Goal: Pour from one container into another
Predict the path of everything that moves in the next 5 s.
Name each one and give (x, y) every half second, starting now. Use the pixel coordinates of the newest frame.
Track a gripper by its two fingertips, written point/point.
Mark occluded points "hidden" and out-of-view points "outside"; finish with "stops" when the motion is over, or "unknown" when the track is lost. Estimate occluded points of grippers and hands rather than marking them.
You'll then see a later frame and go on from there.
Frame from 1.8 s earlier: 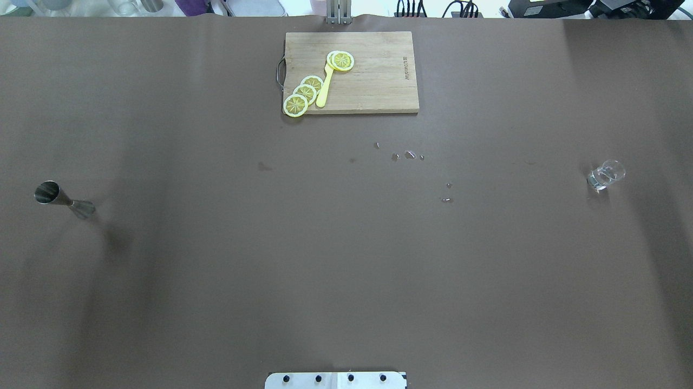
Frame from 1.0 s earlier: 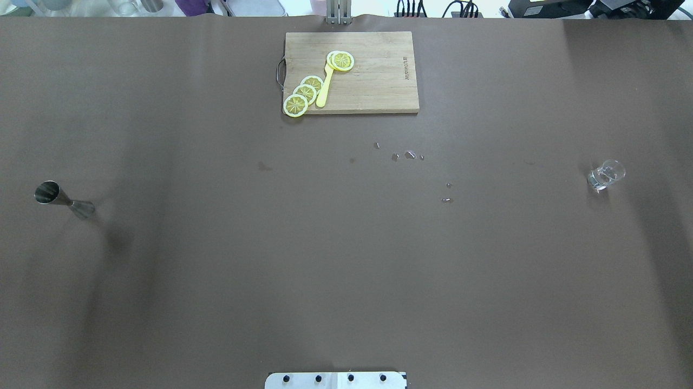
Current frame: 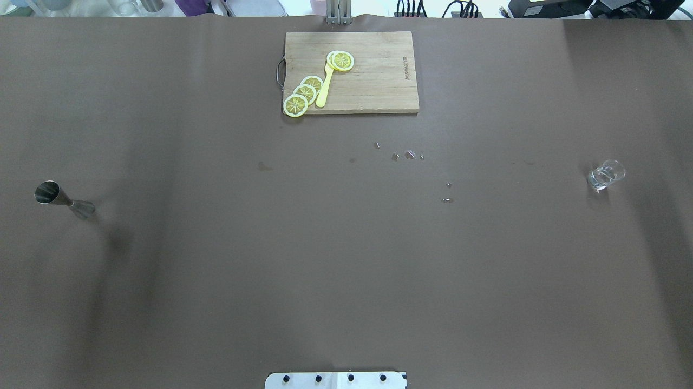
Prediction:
robot's left gripper: outside outside outside outside outside outside outside (11, 70)/(55, 81) (25, 103)/(69, 114) outside/(40, 149) outside/(39, 171)

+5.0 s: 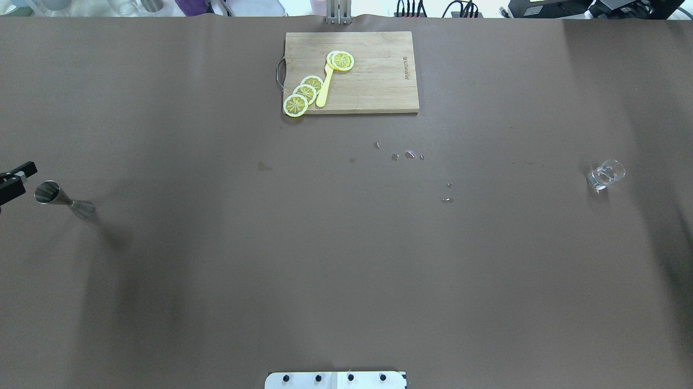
robot's left gripper: outside/(39, 171) (28, 162)/(68, 172) (41, 167)/(79, 176) (47, 170)/(84, 179) (46, 172)/(82, 181) (49, 169)/(85, 179) (37, 169)/(74, 179) (29, 178)/(65, 188) (31, 189)/(68, 198) (48, 200)/(85, 208) (46, 208)/(83, 216)
robot's right gripper: outside (669, 162)/(675, 130) (649, 163)/(653, 135) (622, 173)/(627, 143) (617, 183)/(621, 151) (617, 186)/(621, 154) (609, 191)/(613, 159) (605, 194)/(609, 162) (601, 193)/(605, 161) (597, 191)/(602, 159) (595, 189)/(600, 158)

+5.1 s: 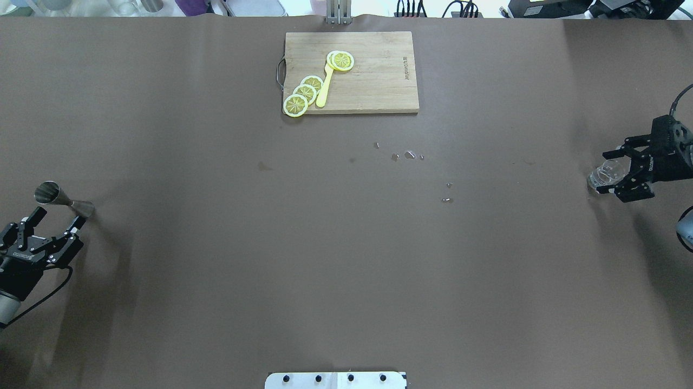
small clear glass cup: (606, 175) (606, 175) (605, 173) (602, 170) (597, 164) (592, 156) (580, 137) (569, 132) (558, 129) (548, 127) (540, 131)
robot's left gripper: (42, 212)/(78, 220) (24, 218)/(61, 224) (12, 221)/(50, 225) (9, 222)/(48, 224) (18, 222)/(58, 225) (27, 223)/(67, 226) (33, 222)/(74, 224) (37, 218)/(77, 220) (33, 210)/(73, 211) (40, 205)/(80, 203) (40, 204)/(79, 201)
robot's right gripper: (594, 189)/(600, 158) (592, 188)/(597, 158) (589, 185)/(593, 162) (585, 180)/(588, 163) (577, 173)/(579, 156) (575, 166)/(576, 148) (561, 148)/(564, 130) (553, 135)/(557, 118) (546, 131)/(551, 113) (529, 139)/(534, 120) (520, 141)/(526, 122)

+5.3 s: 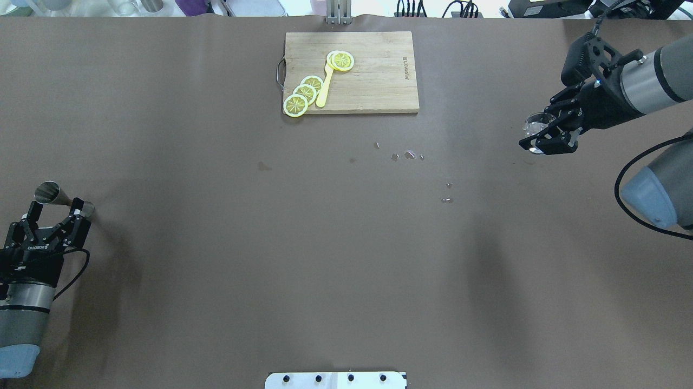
steel jigger: (65, 200) (65, 200) (65, 200) (65, 200) (65, 200) (66, 196) (71, 189) (91, 174) (133, 165) (184, 159) (235, 152)
small clear glass cup: (536, 134) (541, 133) (548, 128) (545, 129) (547, 126) (552, 120) (558, 115) (563, 112) (555, 114) (542, 116) (530, 119)
robot's left gripper: (39, 203)/(78, 200) (44, 201)/(82, 199) (46, 199)/(82, 197) (50, 200)/(84, 198) (64, 198)/(78, 197) (67, 196)/(76, 195) (74, 188)/(84, 188) (98, 172)/(107, 173) (133, 169)/(142, 171) (175, 170)/(184, 174) (241, 152)/(249, 157)
robot's right gripper: (519, 145)/(526, 126) (517, 155)/(524, 136) (529, 141)/(536, 122) (527, 141)/(535, 121) (531, 135)/(539, 115) (536, 131)/(544, 111) (539, 128)/(547, 109) (543, 125)/(551, 105) (539, 127)/(547, 108) (530, 133)/(537, 113) (511, 133)/(518, 113)

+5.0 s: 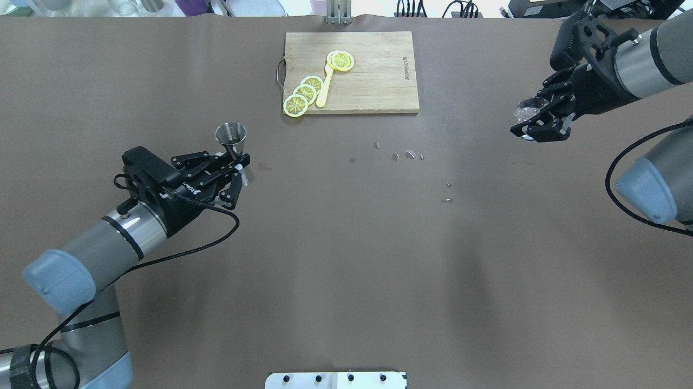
steel jigger: (235, 152) (292, 133) (318, 121) (342, 122) (354, 129) (368, 142) (378, 152) stops
small clear glass cup: (530, 119) (506, 128) (486, 127) (470, 125) (457, 120) (442, 115) (432, 112) (429, 114) (423, 121) (415, 128) (412, 130)
robot's left gripper: (241, 152)/(249, 157) (297, 135)/(304, 141) (317, 117)/(323, 123) (340, 126)/(344, 133) (360, 135)/(362, 144) (376, 148)/(377, 157) (378, 154)/(379, 163) stops
robot's right gripper: (511, 133)/(518, 113) (488, 144)/(494, 123) (470, 141)/(475, 119) (455, 143)/(460, 120) (438, 136)/(442, 113) (423, 133)/(428, 110) (421, 132)/(425, 109) (416, 138)/(420, 115) (410, 148)/(413, 126) (406, 151)/(409, 129) (402, 150)/(406, 128)

